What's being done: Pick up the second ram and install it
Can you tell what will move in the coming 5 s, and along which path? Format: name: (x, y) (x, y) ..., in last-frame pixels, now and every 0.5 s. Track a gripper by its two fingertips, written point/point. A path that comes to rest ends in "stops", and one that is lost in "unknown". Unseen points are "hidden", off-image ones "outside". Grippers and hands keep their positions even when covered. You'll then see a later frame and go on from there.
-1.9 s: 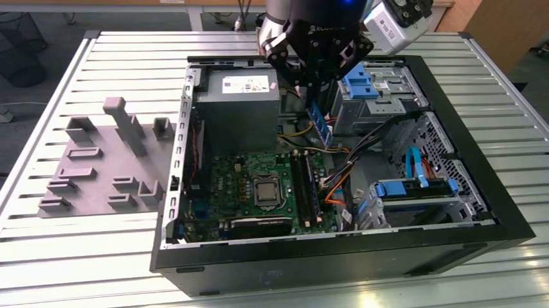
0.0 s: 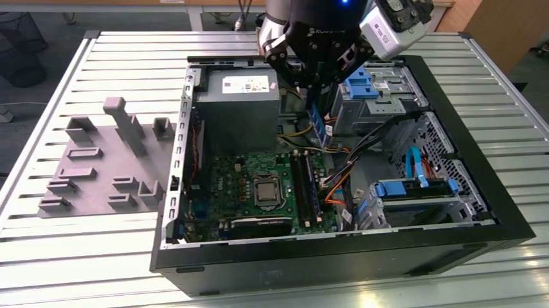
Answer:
blue RAM stick: (313, 114) (313, 114) (313, 115) (313, 115) (313, 117) (313, 119) (313, 121) (313, 122) (313, 125) (312, 128) (312, 131)
gripper: (309, 116)/(307, 116) (309, 116)/(307, 117) (309, 117)/(307, 118) (309, 118)/(307, 118) (309, 118)/(307, 119) (309, 118)/(307, 119) (309, 120)/(306, 120) (309, 123)/(306, 123) (309, 127)/(306, 127) (308, 131)/(306, 131) (308, 135)/(305, 135)

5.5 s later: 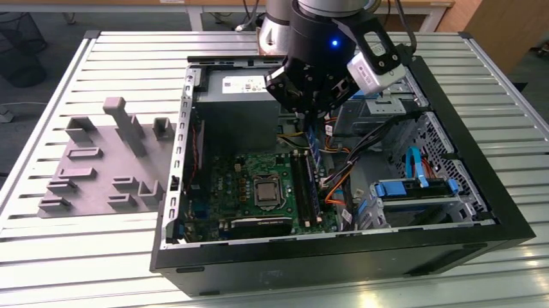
blue RAM stick: (311, 134) (311, 137) (311, 141) (311, 144) (310, 147) (309, 152) (308, 156) (308, 160) (308, 162) stops
gripper: (308, 136)/(305, 136) (308, 136)/(305, 136) (308, 137)/(305, 137) (307, 141)/(305, 141) (307, 144)/(304, 144) (306, 148)/(304, 148) (305, 151)/(303, 151) (305, 154)/(302, 154) stops

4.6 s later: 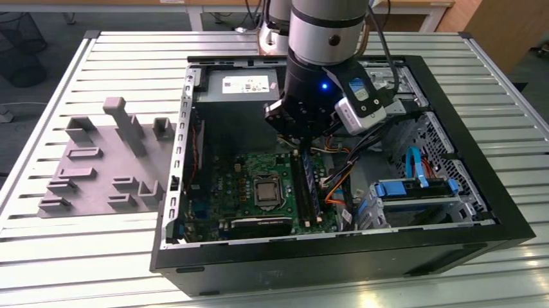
blue RAM stick: (308, 163) (307, 165) (307, 167) (307, 169) (306, 171) (306, 172) (306, 172) (306, 174) (306, 176) stops
gripper: (304, 157)/(302, 157) (304, 157)/(302, 158) (303, 160)/(301, 160) (303, 163)/(300, 163) (302, 165)/(300, 165) (302, 165)/(300, 165) (302, 165)/(300, 166) (302, 167)/(300, 167) (302, 170)/(300, 170) stops

